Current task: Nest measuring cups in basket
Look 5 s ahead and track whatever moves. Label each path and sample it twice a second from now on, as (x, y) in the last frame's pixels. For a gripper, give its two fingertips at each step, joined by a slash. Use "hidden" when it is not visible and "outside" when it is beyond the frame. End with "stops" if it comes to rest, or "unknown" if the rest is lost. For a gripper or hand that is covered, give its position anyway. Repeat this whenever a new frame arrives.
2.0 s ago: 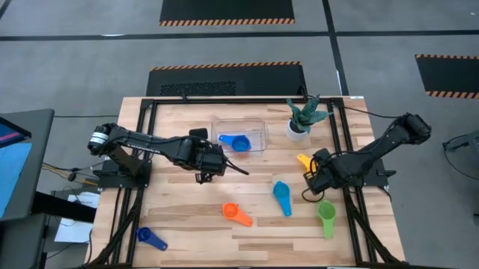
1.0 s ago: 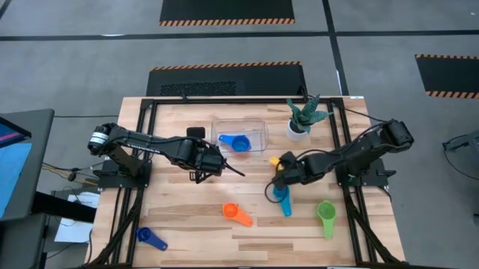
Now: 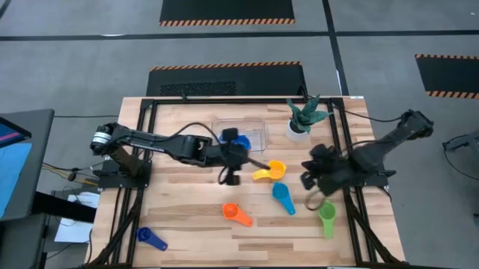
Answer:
yellow measuring cup: (272, 170) (271, 171) (271, 171) (271, 171) (271, 169) (272, 166) (269, 170) (269, 170) (269, 171) (266, 172) (259, 173)
teal measuring cup: (283, 197) (283, 197) (283, 197) (283, 197) (284, 197) (290, 199) (295, 201) stops
robot's left gripper: (249, 154)/(249, 159) (280, 154)/(281, 159) (284, 165)/(284, 171) (279, 167)/(280, 178) (276, 174)/(275, 185) (275, 171)/(273, 181) (276, 170)/(274, 179) (277, 172)/(276, 181) (277, 173)/(275, 182) (273, 173)/(272, 181) (269, 188)/(269, 189)
robot's right gripper: (301, 164)/(301, 163) (312, 154)/(312, 153) (317, 154)/(317, 153) (318, 157)/(318, 156) stops

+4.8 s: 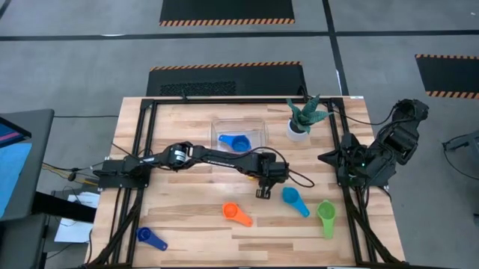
yellow measuring cup: (266, 172) (249, 174) hidden (228, 139) (233, 139) stops
robot's left gripper: (271, 179)/(271, 181) (256, 181)/(256, 181) (240, 147)/(240, 147) (232, 145)/(232, 145) (236, 145)/(236, 145) (236, 148)/(236, 148) (236, 149)/(234, 151) (232, 138)/(230, 143) (235, 146)/(235, 151) (199, 168)/(200, 173) (186, 176)/(187, 179)
robot's right gripper: (318, 158)/(318, 157) (318, 157)/(318, 156) (318, 157)/(318, 156) (318, 156)/(318, 155) (316, 153)/(316, 153) (316, 153)/(316, 152) (316, 153)/(316, 152) (316, 153)/(316, 152) (316, 156)/(316, 155) (308, 163)/(308, 163) (304, 180)/(304, 180)

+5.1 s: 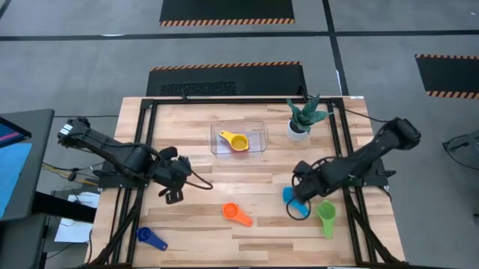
teal measuring cup: (295, 200) (278, 205) (258, 211) (249, 214) stops
green measuring cup: (327, 217) (327, 217) (327, 217) (327, 217) (326, 217) (324, 216) (287, 211) (262, 203) (262, 203) hidden hidden
robot's left gripper: (185, 177)/(186, 180) (185, 179)/(185, 182) (185, 176)/(185, 180) (186, 176)/(186, 179) (186, 174)/(187, 177) (187, 172)/(187, 175) (188, 169)/(188, 173) (189, 180)/(189, 183) (223, 178)/(224, 182) (270, 195)/(271, 198) (280, 202)/(282, 205)
robot's right gripper: (307, 181)/(307, 181) (309, 195)/(310, 195) (282, 196)/(282, 195) (322, 207)/(322, 207) (346, 223)/(346, 223) (343, 216)/(343, 216) (301, 208)/(301, 208) (292, 206)/(292, 206) (299, 172)/(299, 172) (306, 155)/(306, 155) (313, 153)/(314, 153)

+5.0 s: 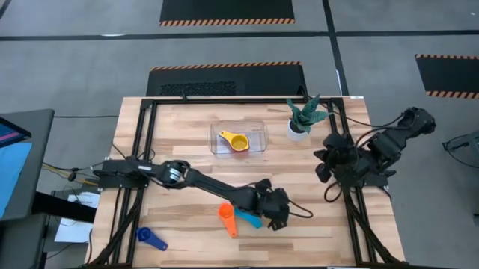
teal measuring cup: (246, 212) (241, 214) (234, 212) (232, 212) (233, 211) (230, 211) (227, 211) stops
orange measuring cup: (228, 218) (228, 219) (225, 217) (224, 215) (221, 215) (219, 211) (216, 208) stops
robot's left gripper: (280, 202)/(282, 205) (257, 223)/(258, 226) (231, 223)/(232, 227) (242, 235)/(243, 237) (242, 225)/(242, 225) (216, 226)/(216, 226) (212, 226)/(212, 226) (205, 204)/(205, 204) (208, 187)/(208, 187) (218, 172)/(218, 172) (225, 159)/(225, 159)
robot's right gripper: (313, 153)/(314, 153) (306, 165)/(307, 165) (297, 180)/(297, 179) (296, 184)/(297, 183) (296, 184)/(297, 183) (297, 184)/(297, 183) (300, 190)/(300, 190) (301, 184)/(301, 184) (296, 175)/(296, 174) (292, 162)/(292, 162) (290, 155)/(291, 155)

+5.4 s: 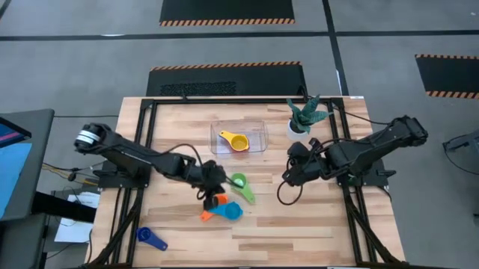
orange measuring cup: (215, 206) (215, 206) (213, 203) (205, 189) hidden (194, 176) stops
robot's left gripper: (225, 192)/(225, 192) (222, 205)/(222, 205) (213, 196)/(213, 196) (197, 184)/(197, 184) (205, 179)/(205, 179) (242, 174)/(243, 175) (254, 186)/(255, 187) (230, 184)/(231, 185) (228, 180)/(232, 182) stops

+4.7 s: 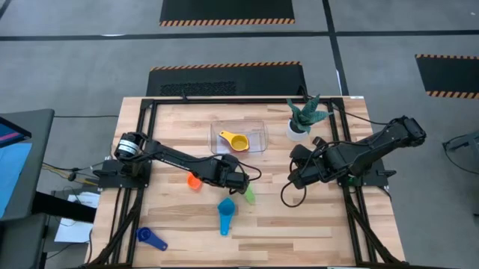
green measuring cup: (242, 187) (240, 187) (240, 184) (238, 170) (224, 140) (229, 137) (231, 139) (231, 140) (230, 141) stops
robot's left gripper: (230, 174)/(235, 177) (228, 179)/(233, 181) (234, 184)/(234, 184) (244, 151)/(244, 151) (236, 130)/(236, 130) (245, 138)/(245, 138) (245, 138)/(245, 139) (245, 138)/(244, 139) (244, 137)/(243, 138) (241, 139)/(240, 140) (241, 140)/(240, 141)

